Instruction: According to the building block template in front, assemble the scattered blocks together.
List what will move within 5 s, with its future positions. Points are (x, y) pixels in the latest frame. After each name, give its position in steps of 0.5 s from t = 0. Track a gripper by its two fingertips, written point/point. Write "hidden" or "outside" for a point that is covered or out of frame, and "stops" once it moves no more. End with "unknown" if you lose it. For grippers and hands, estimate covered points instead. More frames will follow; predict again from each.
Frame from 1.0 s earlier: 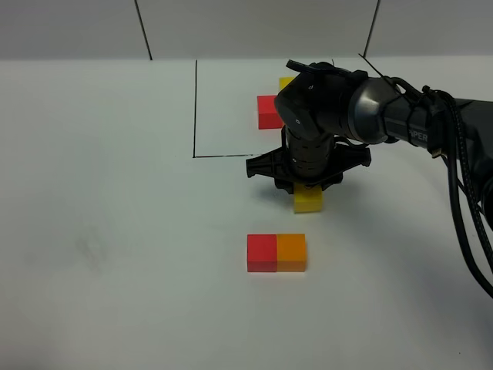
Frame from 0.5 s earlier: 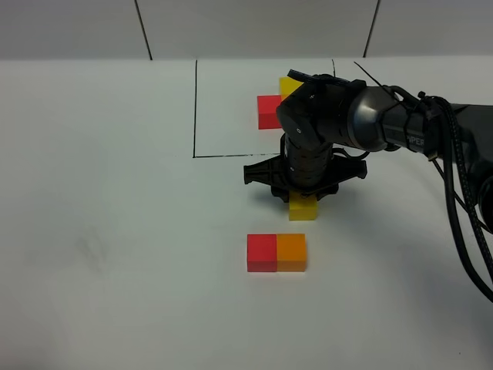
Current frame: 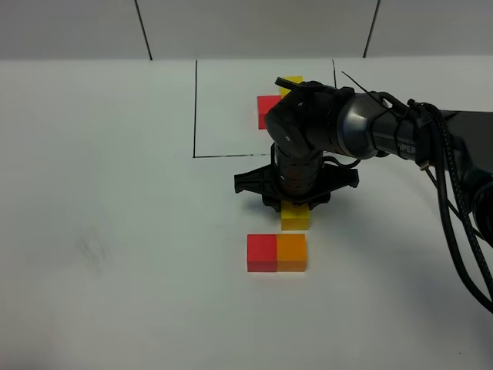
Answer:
yellow block: (295, 212) (294, 216) (290, 221) (289, 224) stops
black robot gripper: (278, 210)/(312, 208) (277, 214)/(311, 213) (273, 220)/(307, 219) (272, 223)/(306, 222) (271, 225)/(305, 223) (271, 226)/(305, 223) (273, 217)/(316, 212) (315, 177)/(381, 168) (451, 139)/(491, 133) outside outside

